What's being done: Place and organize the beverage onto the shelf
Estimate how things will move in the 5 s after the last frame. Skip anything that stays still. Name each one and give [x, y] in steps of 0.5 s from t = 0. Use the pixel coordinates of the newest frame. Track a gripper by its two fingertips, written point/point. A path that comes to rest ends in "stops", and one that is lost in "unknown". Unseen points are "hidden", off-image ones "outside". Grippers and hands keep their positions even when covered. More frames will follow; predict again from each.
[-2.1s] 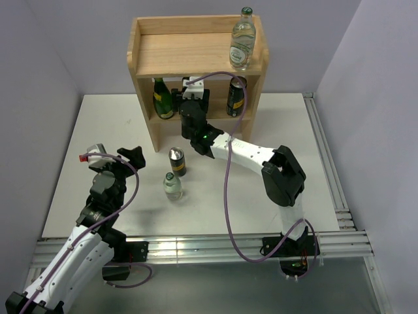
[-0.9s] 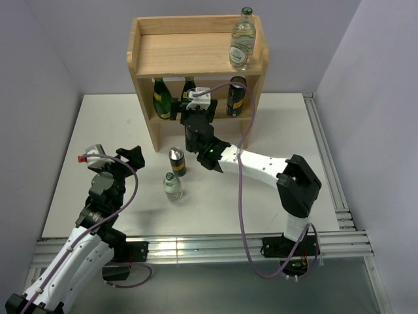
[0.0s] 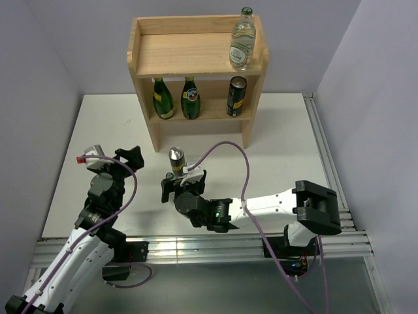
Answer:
clear glass bottle with green cap: [172, 187] [172, 187] [175, 185] [179, 184] [175, 141] [182, 79] [197, 51] [207, 45] [209, 44] stops
robot's right gripper: [162, 181]/[186, 176] [162, 194]/[184, 188] [164, 187]/[181, 183] [172, 190]/[188, 185] [160, 145]/[182, 140] [173, 61]/[199, 61] [186, 53]/[210, 53] [198, 47]/[221, 49] [199, 46]/[222, 49] [199, 45]/[226, 49] [199, 44]/[226, 48]

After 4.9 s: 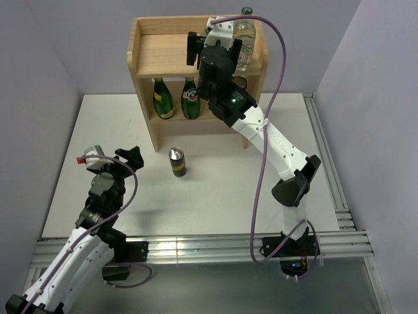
robot's left gripper: [118, 156]/[137, 147] [117, 156]/[137, 146] [118, 156]/[137, 147] [118, 156]/[137, 147] [118, 156]/[137, 147] [117, 156]/[136, 146] [117, 156]/[136, 146] [118, 156]/[137, 147] [129, 159]/[147, 151] [155, 166]/[173, 164] [167, 165]/[185, 167]
robot's right gripper: [199, 44]/[227, 48] [201, 43]/[226, 47] [199, 41]/[224, 45] [198, 43]/[222, 47] [196, 48]/[223, 51] [197, 50]/[224, 54] [198, 55]/[225, 59] [197, 74]/[225, 78] [208, 125]/[234, 128] [231, 152]/[254, 158] [236, 157]/[259, 163]

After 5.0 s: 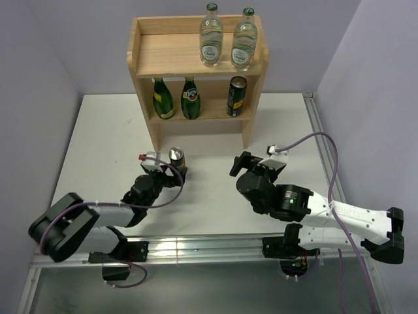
black and yellow can: [178, 162] [179, 158] [191, 144] [204, 129] [213, 119] [218, 112] [219, 106] [216, 102] [216, 97] stops
robot's left gripper: [168, 165]/[186, 167] [179, 158]/[190, 159] [182, 154]/[196, 156] [199, 123]/[213, 125] [208, 118]/[223, 121] [213, 110]/[228, 113] [216, 104]/[231, 108] [209, 101]/[224, 103] [209, 97]/[224, 99] [208, 96]/[228, 98] [206, 94]/[229, 95]
robot's right gripper: [237, 157]/[260, 163] [244, 161]/[267, 167] [245, 161]/[268, 168] [248, 162]/[270, 170] [251, 164]/[273, 171] [252, 165]/[273, 172] [252, 165]/[274, 172] [252, 165]/[274, 172] stops

